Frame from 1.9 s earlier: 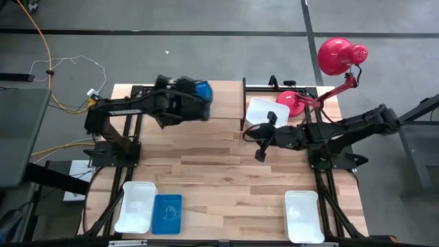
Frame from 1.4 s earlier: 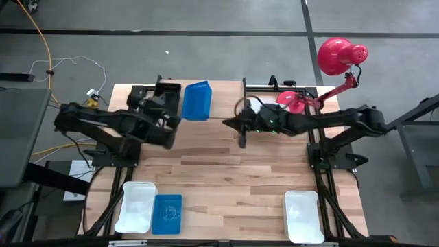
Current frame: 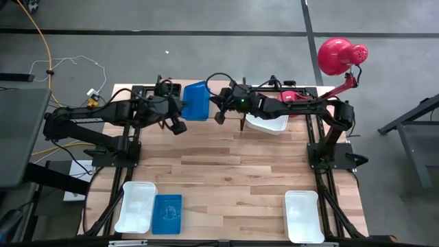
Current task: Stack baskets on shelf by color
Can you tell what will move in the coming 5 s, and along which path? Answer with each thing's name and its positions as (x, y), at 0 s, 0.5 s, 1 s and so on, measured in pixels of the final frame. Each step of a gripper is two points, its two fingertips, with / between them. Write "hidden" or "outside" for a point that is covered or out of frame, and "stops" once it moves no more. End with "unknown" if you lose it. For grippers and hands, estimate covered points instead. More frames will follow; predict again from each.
blue plastic basket: (167, 214) (167, 214) (167, 214) (167, 214) (167, 214) (167, 214) (167, 214) (167, 214) (169, 210) (176, 200) (189, 143)
robot's left gripper: (188, 103)/(188, 103) (187, 102)/(187, 102) (186, 100)/(186, 100) (197, 129)/(197, 129) (192, 158)/(192, 158) (184, 182)/(182, 187) (174, 193)/(172, 203) (172, 193)/(170, 203) (170, 198)/(170, 200) (179, 180)/(179, 180) (189, 122)/(189, 122)
robot's right gripper: (209, 99)/(209, 99) (208, 102)/(208, 102) (217, 98)/(217, 98) (233, 134)/(233, 134) (250, 147)/(250, 147) (249, 145)/(249, 145) stops

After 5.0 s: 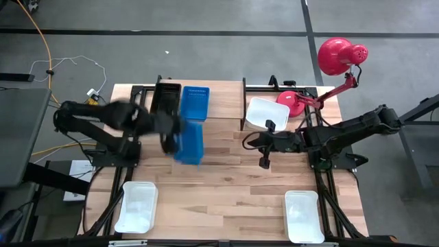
blue plastic basket: (189, 143) (187, 91) (193, 94) (194, 93) (193, 95) (192, 99) (193, 103) stops
robot's left gripper: (189, 122)/(189, 122) (185, 72)/(185, 72) (196, 73)/(196, 73) (196, 72)/(196, 72) (195, 73)/(195, 73) (194, 81)/(194, 81) (194, 85)/(194, 85) (195, 86)/(195, 86) (195, 86)/(195, 86) (194, 82)/(194, 86) (194, 86)/(193, 90)

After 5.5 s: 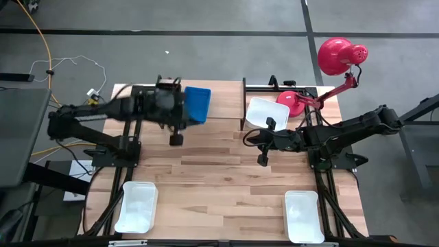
white basket with handle slots: (267, 115) (267, 115) (267, 115) (267, 115) (267, 115) (267, 115) (267, 115) (267, 115) (267, 115) (267, 116) (274, 122)
robot's left gripper: (199, 122)/(199, 123) (200, 132)/(200, 132) (199, 128)/(199, 128) (194, 121)/(194, 121) (196, 117)/(196, 117) (209, 135)/(209, 135) (200, 175)/(200, 175) (200, 174)/(200, 174) stops
robot's right gripper: (247, 140)/(247, 140) (246, 140)/(246, 140) (246, 140)/(246, 140) (246, 140)/(246, 140) (246, 140)/(246, 140) (249, 136)/(249, 136) (269, 130)/(271, 129) (282, 117)/(293, 115) (283, 118)/(293, 117) (287, 117)/(290, 117) (298, 117)/(298, 117)

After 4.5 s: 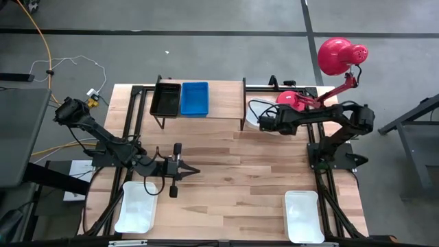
white basket with handle slots: (267, 116) (274, 122) (268, 142) (254, 138) (236, 113) (228, 98) stops
robot's right gripper: (287, 117)/(290, 117) (298, 117)/(298, 117) (287, 120)/(287, 120) (259, 112)/(259, 112) (229, 87)/(229, 87) (225, 75)/(225, 75) (225, 75)/(225, 75) (226, 74)/(226, 74) (224, 77)/(226, 71) (243, 86)/(244, 83) (249, 88)/(249, 88)

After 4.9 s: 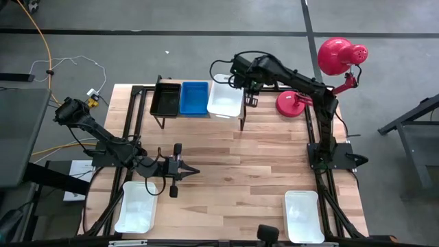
white plastic basket: (303, 216) (303, 216) (303, 216) (303, 216) (303, 216) (303, 216) (303, 216) (299, 215) (294, 214) (280, 207) (240, 144)
robot's right gripper: (251, 90)/(251, 90) (242, 82)/(242, 82) (255, 90)/(255, 90) (276, 146)/(276, 146) (288, 179)/(288, 179) (293, 190)/(293, 190) (294, 200)/(296, 191) (297, 199)/(299, 190) (299, 194)/(299, 191) (281, 185)/(281, 185) (243, 115)/(243, 115)

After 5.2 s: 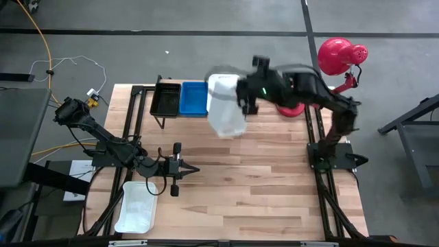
white plastic basket: (227, 110) (229, 87) (227, 91) stops
robot's right gripper: (239, 82)/(239, 82) (239, 65)/(239, 65) (235, 68)/(235, 68) (234, 70)/(234, 69) (234, 71)/(235, 66) (243, 78)/(246, 74) (248, 91)/(251, 87) (237, 89)/(240, 86) (238, 83)/(241, 81) (239, 78)/(243, 76) (242, 74)/(242, 74)

